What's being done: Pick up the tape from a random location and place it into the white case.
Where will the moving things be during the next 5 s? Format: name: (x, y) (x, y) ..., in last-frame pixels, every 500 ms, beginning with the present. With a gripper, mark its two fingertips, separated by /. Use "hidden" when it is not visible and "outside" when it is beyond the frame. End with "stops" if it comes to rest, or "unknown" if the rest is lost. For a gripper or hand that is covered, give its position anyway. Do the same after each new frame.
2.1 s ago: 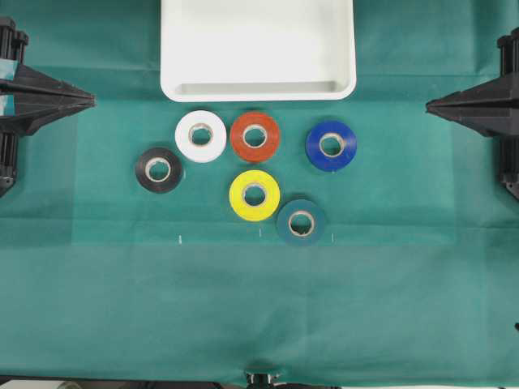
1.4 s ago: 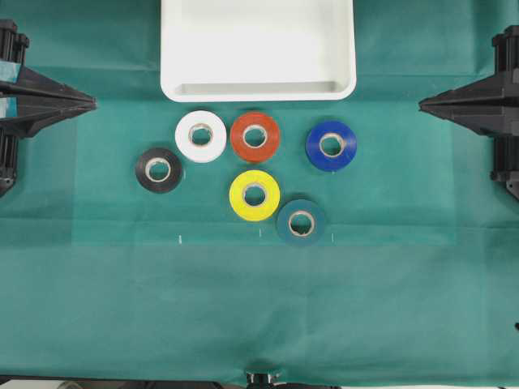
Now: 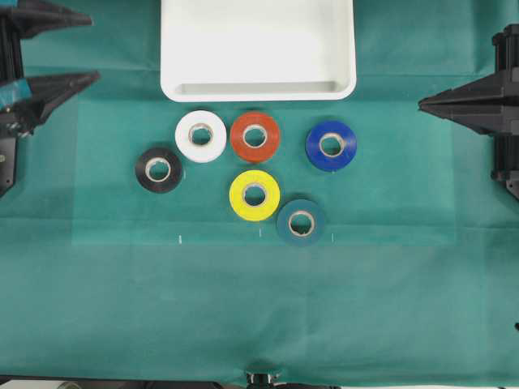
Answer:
left gripper: (92, 20)/(100, 75) (99, 22)/(107, 77) (116, 25)/(124, 80) (176, 32)/(182, 87) (188, 31)/(194, 87) (192, 40)/(199, 96) (185, 57)/(192, 110) (178, 62)/(186, 114) (178, 63)/(186, 115) (187, 76)/(195, 127) (199, 93)/(206, 142)

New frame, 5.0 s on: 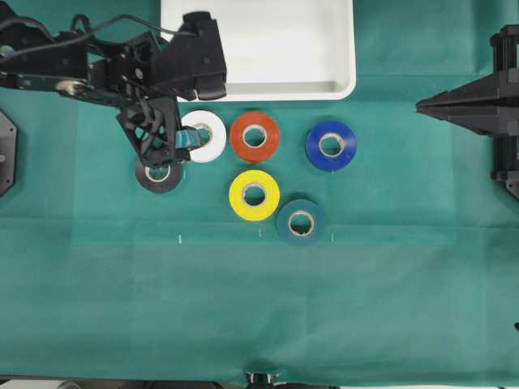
white tape roll: (200, 136) (200, 136) (200, 136) (200, 136) (200, 136) (200, 136) (200, 136) (200, 135) (200, 134) (200, 134) (197, 120)
left gripper: (199, 93)/(206, 143) (207, 116)/(214, 165) (203, 118)/(210, 166) (204, 119)/(212, 167) (205, 121)/(214, 169) (205, 121)/(214, 168) (205, 124)/(214, 165) (205, 139)/(209, 157) (205, 139)/(209, 157) (204, 139)/(208, 157) (201, 127)/(205, 146)

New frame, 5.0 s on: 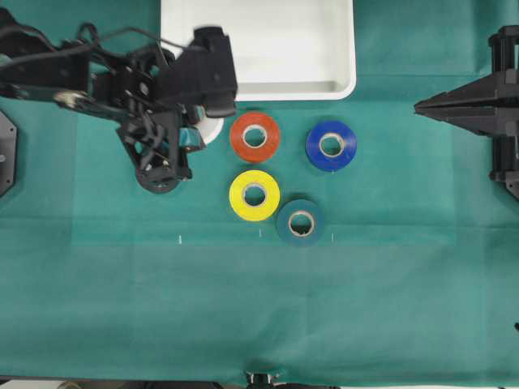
white tape roll: (197, 120) (187, 107) (187, 108) (187, 108) (178, 69) hidden hidden hidden hidden (254, 6) (249, 13)
left gripper: (201, 126)/(205, 146) (190, 114)/(195, 135) (190, 115)/(195, 136) (190, 115)/(195, 136) (185, 77)/(191, 98) (193, 47)/(200, 60) (201, 18)/(209, 22) (214, 2)/(223, 4) (235, 5)/(243, 14) (256, 9)/(264, 24) (259, 16)/(268, 33)

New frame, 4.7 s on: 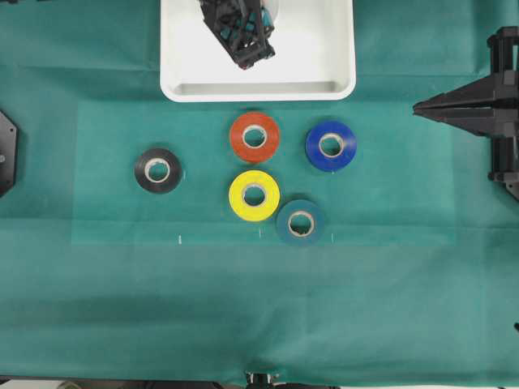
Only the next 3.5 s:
white tape roll: (254, 6) (245, 17) (242, 22) stops
left gripper: (264, 11)/(272, 28) (257, 20)/(266, 36) (254, 24)/(263, 41) (254, 26)/(264, 42) (249, 11)/(270, 53) (255, 0)/(275, 40) (255, 0)/(274, 40) (251, 0)/(271, 35)

